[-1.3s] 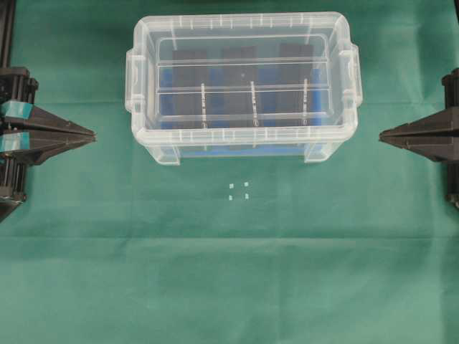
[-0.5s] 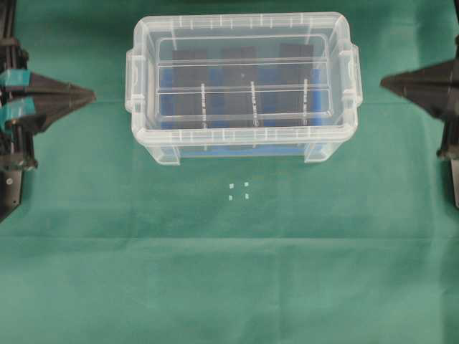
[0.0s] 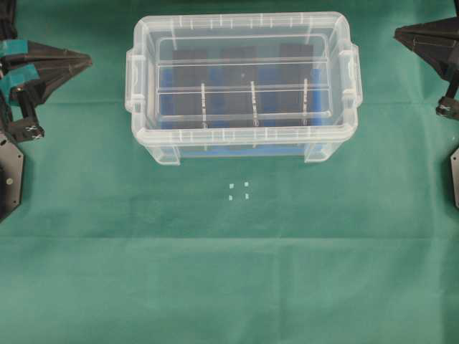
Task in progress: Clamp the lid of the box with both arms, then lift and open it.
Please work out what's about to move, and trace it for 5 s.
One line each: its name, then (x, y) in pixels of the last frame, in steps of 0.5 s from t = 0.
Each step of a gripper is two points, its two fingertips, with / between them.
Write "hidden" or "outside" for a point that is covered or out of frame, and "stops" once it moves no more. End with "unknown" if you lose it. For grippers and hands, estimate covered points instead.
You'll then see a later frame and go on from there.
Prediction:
robot's left gripper: (86, 52)/(86, 52) (83, 70)/(83, 70) (86, 75)/(87, 76) (89, 78)/(90, 79) (100, 84)/(100, 85) (92, 90)/(93, 90) (87, 94)/(87, 95) (104, 90)/(104, 91) (125, 83)/(125, 84) (134, 79)/(134, 80) (136, 79)/(136, 79)
robot's right gripper: (405, 28)/(406, 26) (403, 54)/(404, 52) (405, 66)/(406, 64) (401, 69)/(402, 67) (387, 73)/(387, 71) (392, 70)/(393, 68) (392, 67)/(392, 65) (385, 68)/(386, 66) (364, 70)/(365, 68) (356, 72)/(357, 70) (352, 73)/(352, 71)

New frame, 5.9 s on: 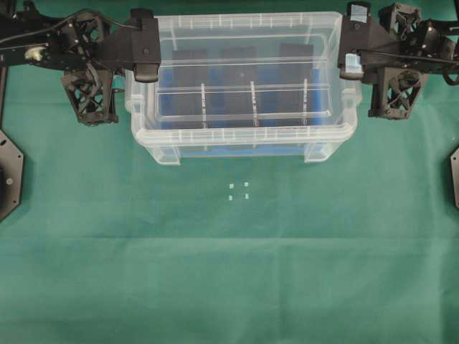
clear plastic lid: (243, 77) (243, 77) (243, 77) (244, 72) (245, 66) (247, 69) (248, 83) (249, 104) (249, 149) (248, 194) (244, 215)
robot's left gripper: (135, 78)/(135, 79) (136, 77)/(136, 77) (136, 77)/(136, 77) (133, 76)/(133, 77) (132, 67)/(132, 68) (132, 61)/(132, 62) (133, 77)/(133, 78) (134, 109)/(134, 110) (134, 149)/(134, 149) (130, 191)/(130, 191) (130, 213)/(130, 214)
robot's right gripper: (351, 68)/(351, 66) (351, 66)/(352, 64) (349, 64)/(350, 62) (349, 58)/(349, 56) (354, 50)/(354, 48) (358, 49)/(358, 47) (362, 59)/(363, 57) (360, 89)/(360, 87) (359, 128)/(360, 126) (365, 177)/(365, 175) (360, 195)/(361, 193)

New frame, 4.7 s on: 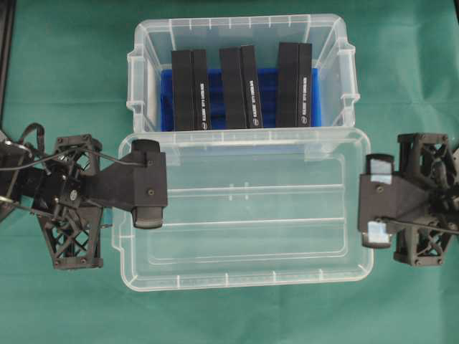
clear plastic lid: (246, 209) (243, 220) (243, 228) (244, 232) (245, 236) (247, 238) stops
robot's left gripper: (128, 206)/(128, 206) (134, 217)/(134, 218) (138, 230)/(138, 230) (147, 234)/(147, 234) (141, 239)/(141, 239) (128, 238)/(128, 238) (129, 240)/(129, 240) (143, 287)/(143, 287) (172, 281)/(172, 282) (199, 194)/(199, 194) (165, 75)/(165, 75)
robot's right gripper: (364, 191)/(364, 189) (358, 198)/(358, 196) (346, 213)/(347, 211) (342, 221)/(342, 219) (350, 222)/(350, 220) (371, 215)/(372, 213) (372, 216)/(372, 214) (356, 236)/(357, 234) (341, 216)/(341, 214) (374, 112)/(375, 109) (394, 15)/(396, 13)

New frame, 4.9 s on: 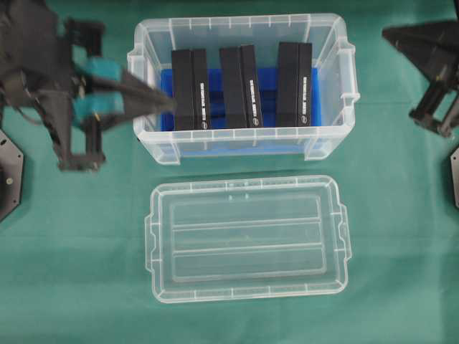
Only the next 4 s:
robot's left gripper: (173, 95)/(173, 96) (150, 42)/(150, 43) (148, 50)/(149, 50) (148, 49)/(148, 50) (153, 76)/(153, 76) (155, 100)/(155, 101) (150, 101)/(150, 102) stops
robot's right gripper: (391, 26)/(393, 24) outside (392, 9)/(393, 7) (391, 12)/(392, 10) (377, 33)/(379, 31) (365, 75)/(366, 73) (365, 78)/(366, 76) (365, 82)/(365, 80) (364, 84)/(365, 82)

